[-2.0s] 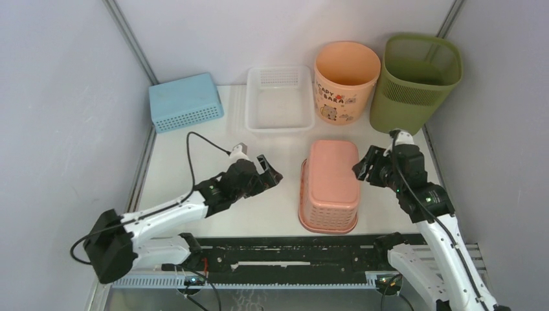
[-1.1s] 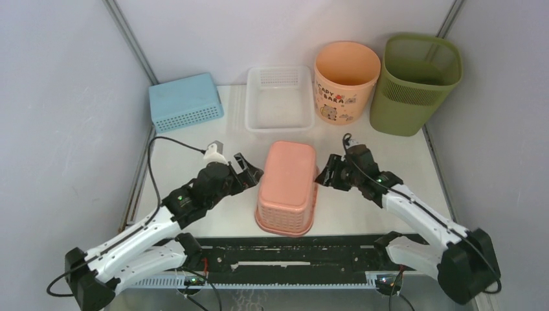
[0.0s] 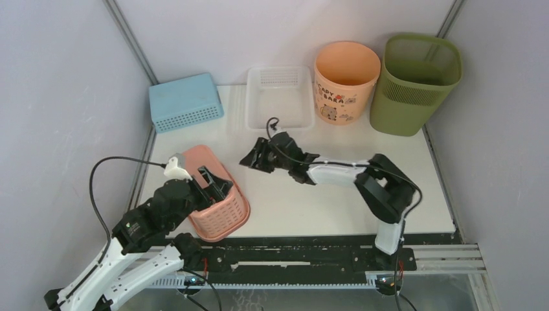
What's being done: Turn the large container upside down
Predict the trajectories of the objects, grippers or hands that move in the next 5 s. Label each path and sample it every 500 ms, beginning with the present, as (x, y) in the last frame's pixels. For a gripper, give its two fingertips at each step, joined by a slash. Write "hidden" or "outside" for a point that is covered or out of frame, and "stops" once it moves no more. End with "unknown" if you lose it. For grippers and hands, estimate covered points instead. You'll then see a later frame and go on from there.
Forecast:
pink perforated basket: (211, 193) (210, 193) (205, 192) (186, 182) (167, 162) (166, 162) (164, 164) (153, 162) (143, 162) (143, 156) (151, 155)
robot's left gripper: (211, 191)/(231, 182) (217, 199)/(235, 190) (207, 191)/(224, 182) (191, 187)/(205, 178) (183, 190)/(199, 179) (192, 190)/(212, 174) (181, 194)/(196, 173) (164, 201)/(174, 178) (156, 193)/(163, 171) (151, 176)/(159, 155) (157, 148)/(172, 126)
robot's right gripper: (241, 161)/(249, 164) (263, 175)/(272, 175) (235, 235)/(241, 227) (196, 216)/(201, 209) (194, 197)/(201, 191) (240, 178)/(247, 172) (253, 187)/(260, 182) (252, 189)/(259, 184) (254, 191)/(261, 186) (259, 190)/(268, 184) (274, 179)/(285, 173)

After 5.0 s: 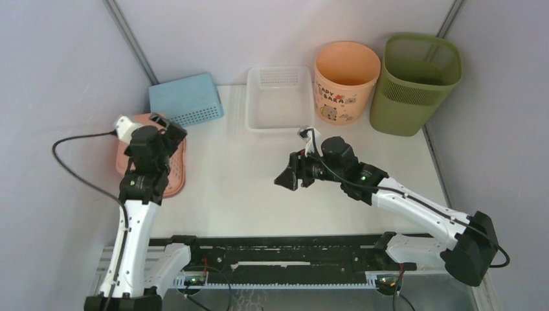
white perforated basket: (280, 100) (280, 100) (280, 100) (280, 100) (280, 100) (280, 100) (279, 100) (278, 101) (277, 102) (267, 110) (283, 131)
robot's left gripper: (161, 146)/(177, 125) (216, 136)/(239, 128) (243, 164)/(267, 163) (242, 165)/(266, 164) (244, 167)/(268, 166) (229, 108)/(252, 99) (233, 120)/(254, 113) (233, 132)/(252, 127) (242, 131)/(248, 129) (240, 143)/(245, 141) (252, 162)/(256, 161)
robot's right gripper: (276, 180)/(286, 174) (291, 190)/(307, 184) (300, 206)/(317, 203) (298, 207)/(314, 205) (305, 210)/(318, 206) (304, 210)/(316, 208) (308, 212)/(319, 209) (307, 213)/(320, 211) (307, 213)/(320, 211) (307, 213)/(320, 210) (308, 209)/(320, 206)

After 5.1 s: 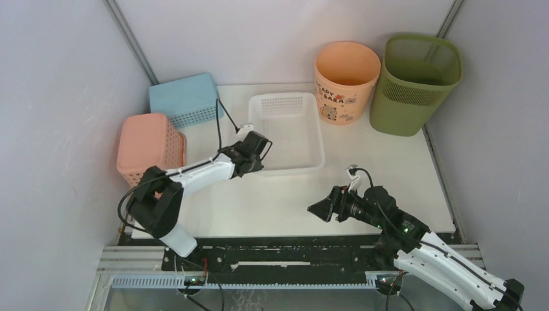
white perforated basket: (286, 134) (289, 159) (285, 175) (281, 179) (281, 179) (281, 179) (281, 179) (281, 179) (281, 179) (281, 179) (285, 175)
robot's left gripper: (252, 165)/(256, 164) (253, 192)/(257, 192) (246, 208)/(250, 208) (229, 210)/(248, 208) (225, 189)/(248, 188) (207, 184)/(231, 179) (203, 189)/(224, 183) (200, 190)/(219, 185) stops
robot's right gripper: (308, 208)/(321, 205) (312, 205)/(325, 202) (313, 202)/(327, 199) (314, 202)/(328, 199) (317, 200)/(331, 197) (299, 184)/(317, 182) (251, 167)/(271, 165) (229, 174)/(250, 171) (240, 178)/(260, 175) (244, 177)/(259, 175) (248, 177)/(254, 176)

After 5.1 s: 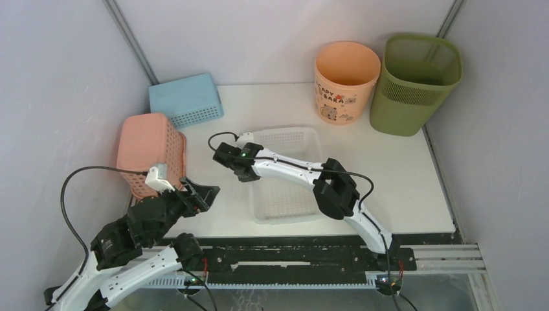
white perforated basket: (287, 174) (281, 171) (269, 166) (274, 158) (274, 161) (276, 163) (275, 151) (262, 151) (259, 153) (258, 155) (259, 158)
robot's left gripper: (201, 191)/(218, 186) (200, 190)/(218, 185) (193, 188)/(213, 182) stops
robot's right gripper: (252, 176)/(255, 175) (252, 175)/(255, 174) (239, 160)/(241, 160) (265, 147)/(266, 147) (264, 142)/(265, 143) (268, 143)/(269, 144) (267, 128)/(267, 130) (269, 119)/(268, 121) (269, 121)/(268, 123) (271, 125)/(268, 131) (279, 135)/(277, 144)

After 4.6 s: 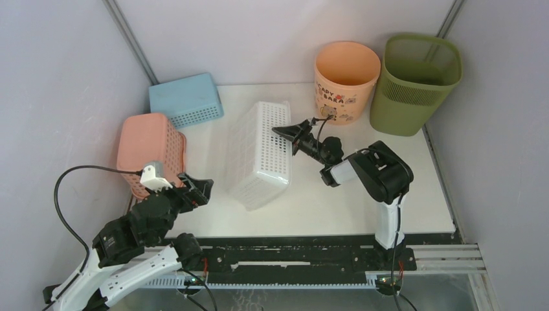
white perforated basket: (259, 155) (259, 159) (266, 156) (258, 166) (256, 167) (240, 166) (219, 164) (212, 163) stops
robot's left gripper: (189, 186)/(211, 180) (191, 185)/(213, 178) (191, 185)/(213, 178) (191, 185)/(213, 178) (192, 185)/(214, 178) (192, 185)/(214, 178) (190, 186)/(211, 179) (189, 185)/(211, 179) (195, 183)/(218, 177) (198, 183)/(220, 177) (201, 183)/(224, 178)
robot's right gripper: (273, 127)/(270, 135) (280, 136)/(280, 145) (282, 132)/(287, 141) (287, 148)/(299, 157) (291, 161)/(305, 166) (270, 162)/(277, 163) (244, 154)/(251, 155) (244, 152)/(258, 154) (297, 105)/(319, 107) (317, 80)/(339, 79) (318, 75)/(337, 72)

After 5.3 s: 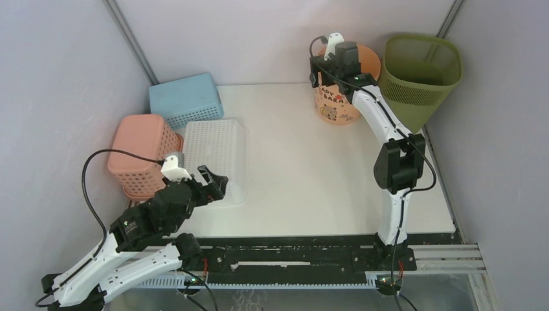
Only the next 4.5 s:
orange cartoon bucket: (346, 82) (344, 86) (341, 96) (333, 108) (337, 128) (341, 147) (342, 147) (344, 149) (333, 144) (302, 143)
robot's left gripper: (203, 183)/(226, 177) (204, 181)/(228, 176) (205, 181)/(228, 176) (206, 185)/(228, 179) (212, 185)/(234, 180) stops
robot's right gripper: (311, 78)/(328, 73) (319, 80)/(320, 80) (312, 88)/(312, 88) (300, 104)/(300, 104) (303, 144)/(305, 143) (301, 160)/(314, 153) (305, 164)/(314, 158) (311, 158)/(311, 158) (317, 126)/(317, 126) (309, 128)/(309, 128)

